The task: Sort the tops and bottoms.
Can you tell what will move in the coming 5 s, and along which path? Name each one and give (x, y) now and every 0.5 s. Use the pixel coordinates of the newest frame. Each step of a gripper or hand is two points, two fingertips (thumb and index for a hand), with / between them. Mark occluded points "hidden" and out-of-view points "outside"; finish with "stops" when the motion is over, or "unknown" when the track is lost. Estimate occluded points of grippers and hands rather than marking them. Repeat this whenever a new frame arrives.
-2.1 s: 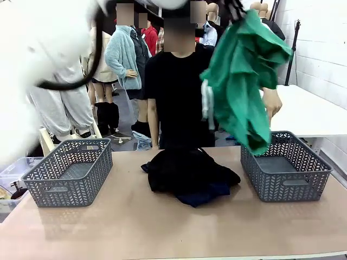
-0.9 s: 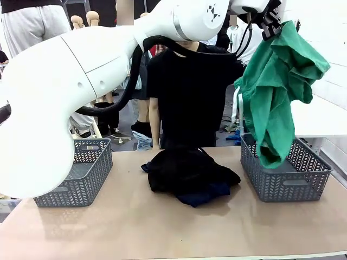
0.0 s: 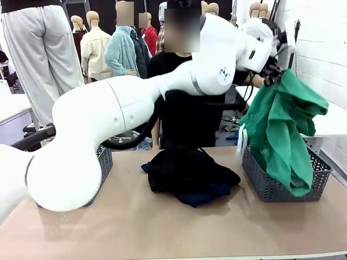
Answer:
green drawstring shorts: (283, 130) (283, 151) (283, 152) (282, 158) (281, 163) stops
hand on the right: (264, 111)/(269, 126) (263, 109)/(269, 124) (263, 109)/(269, 124) (262, 109)/(269, 123) (253, 113)/(259, 125) (235, 126)/(238, 136) (226, 142)/(229, 151) (222, 151)/(224, 160) (226, 152)/(227, 160) (227, 152)/(228, 161) (222, 153)/(223, 162)
robot's left gripper: (289, 70)/(289, 69) (283, 107)/(283, 107) (283, 108)/(283, 108) (270, 127)/(270, 127) (268, 148)/(268, 147) (268, 147)/(267, 141) (267, 147)/(264, 132) (253, 150)/(252, 135) (235, 106)/(232, 90) (210, 79)/(199, 65) (179, 77)/(162, 65)

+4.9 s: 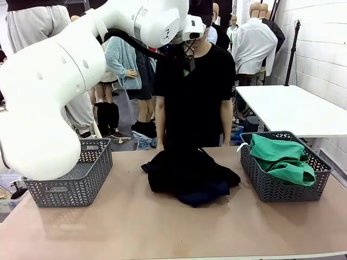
robot's left gripper: (186, 74)/(169, 62) (172, 93)/(153, 83) (165, 89)/(146, 79) (82, 89)/(55, 92) (75, 130)/(50, 138) (68, 129)/(42, 137) stops
robot's right gripper: outside outside outside outside outside outside outside (295, 85)/(269, 91) (275, 105)/(254, 115) (276, 100)/(254, 110) (223, 110)/(210, 119)

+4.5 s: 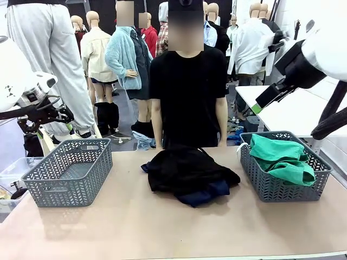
black garment: (190, 171) (190, 171) (190, 171) (190, 171) (190, 171) (190, 171) (190, 171) (190, 171) (189, 169) (188, 165) (190, 149)
robot's right gripper: (276, 100)/(254, 110) (223, 110)/(210, 119) (214, 134)/(201, 141) (201, 151)/(188, 158) (199, 155)/(186, 162) (201, 153)/(187, 161) (200, 156)/(187, 163) (197, 158)/(189, 163) (193, 160)/(191, 161) (192, 156)/(191, 157) (198, 122)/(196, 123)

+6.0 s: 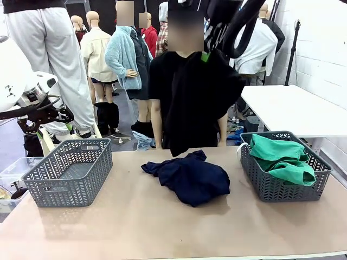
black garment: (202, 100) (202, 100) (202, 100) (202, 100) (202, 100) (202, 100) (202, 100) (203, 98) (225, 89) (275, 86) (300, 97)
hand on the left: (163, 158)/(160, 166) (162, 158)/(160, 166) (162, 158)/(160, 166) (162, 158)/(159, 166) (160, 159)/(157, 167) (153, 160)/(151, 168) (153, 161)/(150, 169) (156, 160)/(153, 168) (161, 159)/(158, 167) stops
hand on the right: (219, 153)/(220, 162) (234, 123)/(236, 126) (249, 93)/(253, 90) (262, 77)/(267, 72) (268, 118)/(275, 130) (261, 115)/(269, 128) (259, 114)/(268, 127) (261, 113)/(270, 127) (264, 113)/(272, 127) (264, 112)/(273, 126) (264, 110)/(272, 124)
robot's right gripper: (206, 61)/(205, 63) (206, 57)/(204, 58) (206, 58)/(204, 59) (206, 58)/(204, 59) (206, 58)/(204, 59) (206, 58)/(204, 59) (206, 58)/(204, 59) (206, 58)/(204, 59) (234, 47)/(231, 48) (287, 45)/(284, 47) (322, 58)/(319, 59)

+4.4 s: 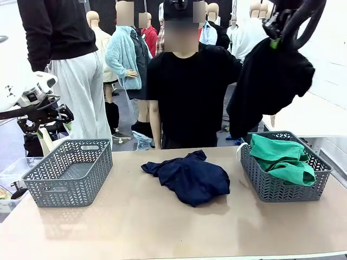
black garment: (268, 84) (301, 94) (294, 112) (286, 129) (280, 144) (280, 145) stops
hand on the right: (265, 113)/(273, 127) (264, 110)/(272, 125) (264, 109)/(272, 123) (263, 108)/(271, 121) (262, 107)/(270, 120) (259, 107)/(265, 119) (256, 107)/(261, 117) (251, 111)/(254, 120) (238, 130)/(241, 139) (225, 149)/(227, 158) (226, 153)/(227, 162)
robot's right gripper: (277, 45)/(275, 46) (319, 55)/(315, 56) (311, 76)/(308, 77) (291, 107)/(288, 108) (279, 134)/(276, 134) (279, 144)/(276, 144) (287, 131)/(275, 132) (301, 114)/(276, 115) (308, 93)/(280, 96) (310, 90)/(282, 93) (310, 90)/(281, 93)

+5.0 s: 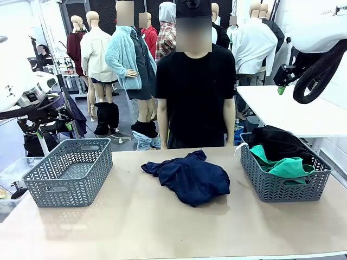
hand on the right: (226, 153)/(227, 162) (233, 153)/(234, 161) (223, 154)/(225, 163) (222, 154)/(223, 163) stops
robot's left gripper: (69, 129)/(43, 136) (84, 126)/(59, 131) (146, 138)/(124, 136) (158, 144)/(137, 141) (168, 146)/(148, 143) (191, 161)/(174, 156) (189, 167)/(174, 160) (190, 169)/(177, 160) (190, 171)/(178, 162) (187, 171)/(181, 166) (185, 168)/(184, 168)
robot's right gripper: (310, 90)/(281, 93) outside/(323, 88) outside outside stops

